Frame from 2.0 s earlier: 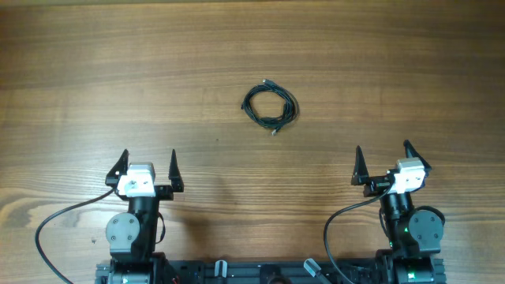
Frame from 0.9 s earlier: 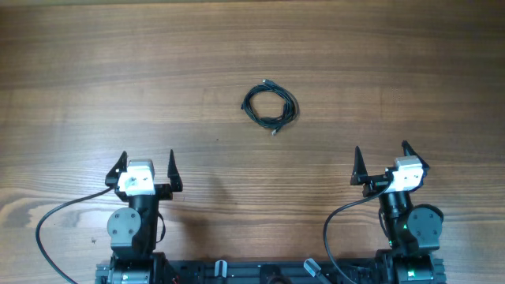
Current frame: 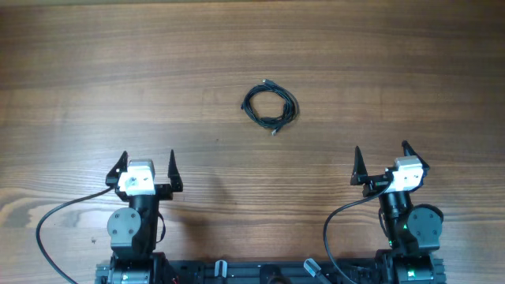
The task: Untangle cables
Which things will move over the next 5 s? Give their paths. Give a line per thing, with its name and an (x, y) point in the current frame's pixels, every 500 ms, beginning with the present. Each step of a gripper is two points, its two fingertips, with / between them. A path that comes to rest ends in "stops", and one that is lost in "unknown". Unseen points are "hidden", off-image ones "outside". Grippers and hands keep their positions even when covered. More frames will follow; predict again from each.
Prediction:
robot's left gripper: (128, 152)/(171, 152) (129, 152)/(172, 152) (129, 152)/(172, 151) (127, 152)/(169, 149) (103, 174)/(157, 178) (110, 173)/(162, 177) (92, 121)/(149, 124) (96, 118)/(152, 120) (96, 114)/(152, 115) (103, 78)/(159, 84) (114, 66)/(164, 71)
robot's right gripper: (358, 148)/(402, 142) (358, 148)/(402, 142) (358, 148)/(402, 142) (358, 148)/(402, 142) (358, 148)/(401, 142) (358, 148)/(401, 142) (358, 148)/(401, 142) (357, 149)/(400, 142) (358, 145)/(401, 135) (415, 108)/(484, 91) (371, 33)/(424, 19)

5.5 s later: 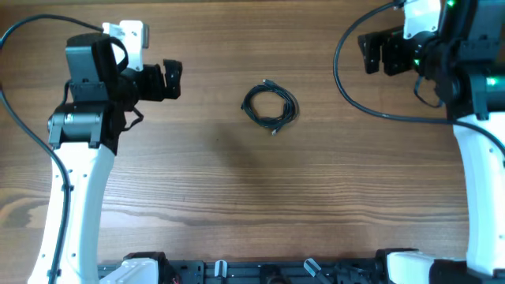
tangled black cables: (271, 106) (271, 106) (271, 106) (271, 106) (271, 106) (271, 106) (271, 111) (262, 93) (243, 66) stops
robot's left gripper: (138, 62)/(182, 65) (217, 67)/(250, 78) (224, 73)/(255, 83) (243, 92)/(271, 103) (243, 96)/(270, 106) (240, 98)/(260, 105) (252, 99)/(252, 99) (245, 62)/(245, 62) (232, 34)/(232, 34) stops
robot's right gripper: (360, 39)/(407, 24) (368, 38)/(415, 34) (368, 48)/(414, 50) (369, 48)/(413, 54) (369, 48)/(413, 55) (369, 48)/(413, 55) (369, 49)/(413, 55) (355, 53)/(398, 52) (307, 82)/(334, 69) (250, 87)/(278, 80) (250, 77)/(273, 73)

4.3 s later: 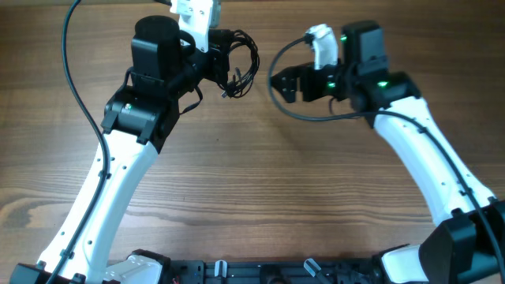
tangled black cables: (239, 63) (240, 65) (239, 66) (239, 67) (240, 69) (249, 79) (292, 84) (288, 84) (272, 86) (258, 83) (264, 76)
robot's left gripper: (233, 34)/(233, 34) (233, 34)/(233, 34) (232, 33)/(232, 33) (233, 29)/(233, 29) (234, 29)/(234, 29) (232, 30)/(232, 30) (177, 33)/(177, 33) (188, 51)/(209, 53) (251, 62)/(266, 71) (256, 67)/(257, 67) (135, 51)/(135, 51)
robot's right gripper: (271, 80)/(302, 71) (251, 79)/(277, 73) (250, 73)/(270, 70) (245, 72)/(257, 71) (252, 79)/(261, 78) (264, 83)/(264, 83) (325, 86)/(326, 87) (310, 73)/(311, 73) (290, 80)/(290, 80) (293, 79)/(293, 79) (370, 74)/(370, 74)

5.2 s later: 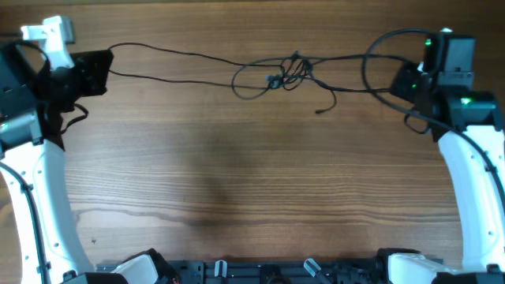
tangled black cables: (272, 73) (274, 87) (276, 100) (276, 105) (273, 108) (272, 109) (272, 107) (265, 104) (248, 98) (229, 100) (218, 109)
robot's left gripper: (109, 53)/(109, 53) (90, 55)/(90, 55) (132, 58)/(147, 58) (207, 68)/(230, 74) (257, 83)/(272, 92) (272, 98)/(286, 106) (280, 105)/(289, 111) (278, 110)/(278, 110) (260, 80)/(260, 80) (236, 54)/(236, 54) (216, 30)/(216, 30)
robot's right gripper: (414, 78)/(414, 78) (440, 92)/(440, 92) (375, 81)/(375, 81) (336, 73)/(336, 73) (326, 75)/(326, 75) (329, 72)/(329, 72) (330, 70)/(330, 70) (333, 73)/(334, 73) (370, 92)/(370, 92) (332, 84)/(355, 84) (278, 101)/(290, 95)

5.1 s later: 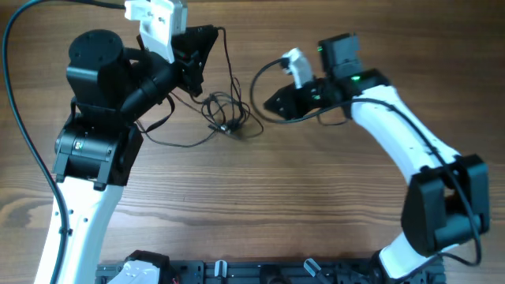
tangled black cables: (217, 110) (215, 111) (215, 113) (245, 108) (276, 104) (271, 113) (266, 121) (262, 125) stops
robot's left gripper: (216, 30)/(216, 30) (210, 20)/(210, 20) (208, 23)/(208, 23) (186, 58)/(186, 58) (115, 62)/(115, 61) (49, 78)/(49, 78) (127, 70)/(141, 65) (227, 91)/(251, 92) (255, 102)/(269, 103) (267, 110)/(277, 111) (270, 107)/(280, 108)
robot's right gripper: (264, 107)/(274, 101) (247, 121)/(256, 114) (255, 132)/(255, 132) (286, 113)/(287, 113) (418, 95)/(419, 96) (461, 110)/(462, 111) (381, 86)/(381, 86) (347, 84)/(347, 84) (344, 83)/(344, 83) (358, 86)/(359, 86) (358, 87)/(359, 87)

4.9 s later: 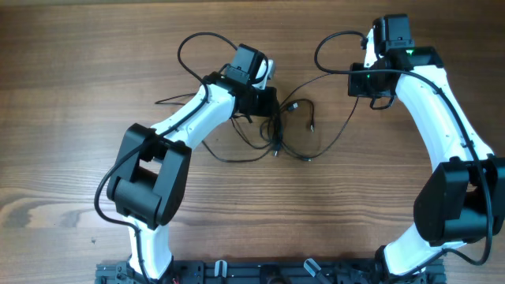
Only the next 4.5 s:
tangled black cables: (262, 125) (262, 125) (245, 108) (254, 107) stops
robot's left gripper: (270, 107)/(279, 108) (271, 111)/(276, 111) (242, 85)/(242, 85) (141, 60)/(141, 60) (172, 64)/(172, 64) (210, 77)/(210, 77) (204, 80)/(205, 80) (203, 80)/(203, 80) stops
robot's right gripper: (358, 86)/(359, 87) (358, 88)/(359, 88) (367, 89)/(367, 89) (413, 105)/(414, 105) (369, 100)/(369, 100) (344, 97)/(364, 100) (315, 111)/(347, 109) (316, 101)/(353, 98) (298, 93)/(317, 92) (289, 96)/(306, 97)

